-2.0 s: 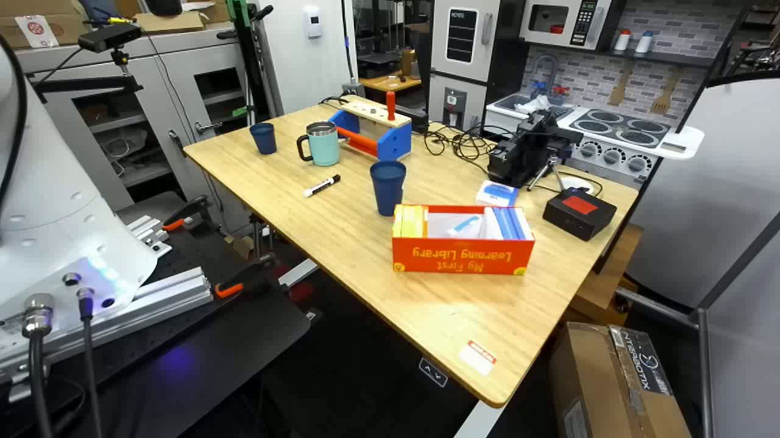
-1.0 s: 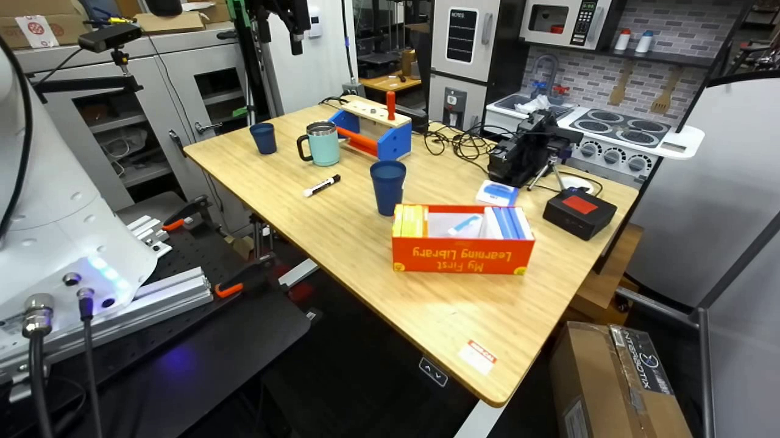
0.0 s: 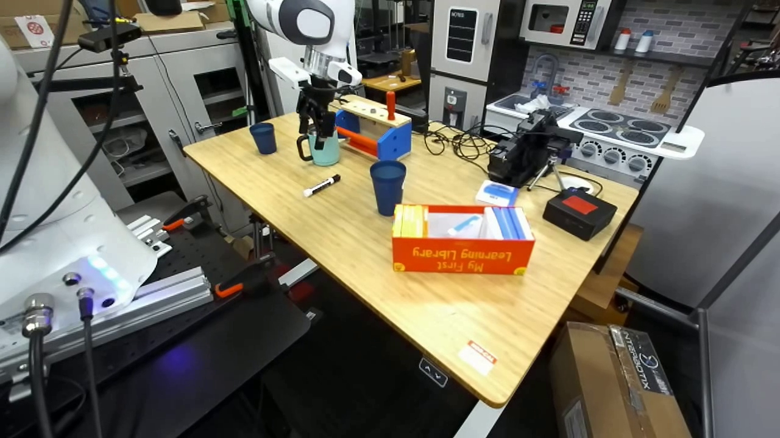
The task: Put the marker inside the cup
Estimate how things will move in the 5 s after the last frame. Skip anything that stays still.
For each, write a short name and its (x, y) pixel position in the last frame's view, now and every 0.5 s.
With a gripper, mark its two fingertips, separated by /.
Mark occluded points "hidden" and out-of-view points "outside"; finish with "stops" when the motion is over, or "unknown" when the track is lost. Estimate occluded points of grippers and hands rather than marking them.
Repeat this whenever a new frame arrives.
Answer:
black and white marker: (322, 186) (322, 186) (322, 186) (321, 186) (321, 186) (320, 186) (322, 186) (331, 184) (336, 174) (331, 163) (335, 159)
gripper: (320, 150)/(304, 135) (321, 151)/(305, 137) (322, 166)/(308, 154) (329, 190)/(316, 179) (327, 191)/(319, 183) (324, 188)/(321, 185) (324, 192)/(321, 189) (336, 188)/(333, 184) (341, 176)/(340, 173) (335, 166)/(335, 162) (342, 163)/(341, 160)

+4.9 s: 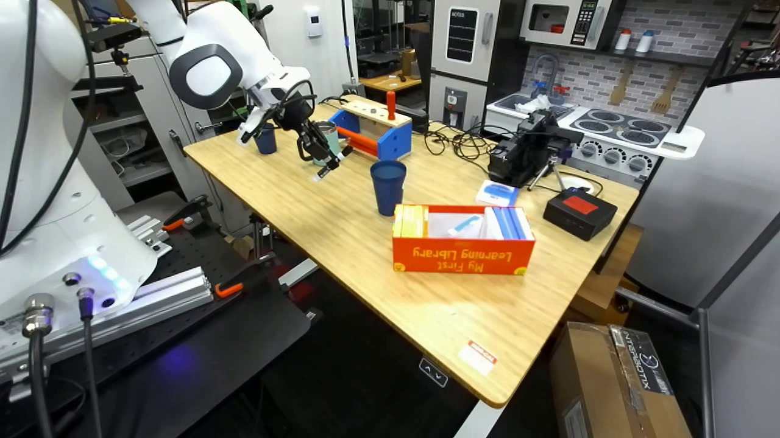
black and white marker: (331, 164) (346, 145) (361, 125) (375, 107) (374, 107) (373, 106) (377, 112) (388, 129) (395, 145) (394, 159) (394, 172)
gripper: (336, 166)/(336, 163) (367, 143)/(367, 139) (378, 113)/(378, 109) (379, 108)/(379, 105) (380, 107)/(380, 104) (376, 108)/(376, 104) (382, 113)/(382, 110) (401, 127)/(400, 123) (399, 150)/(398, 146) (405, 167)/(405, 163) (403, 158)/(400, 145)

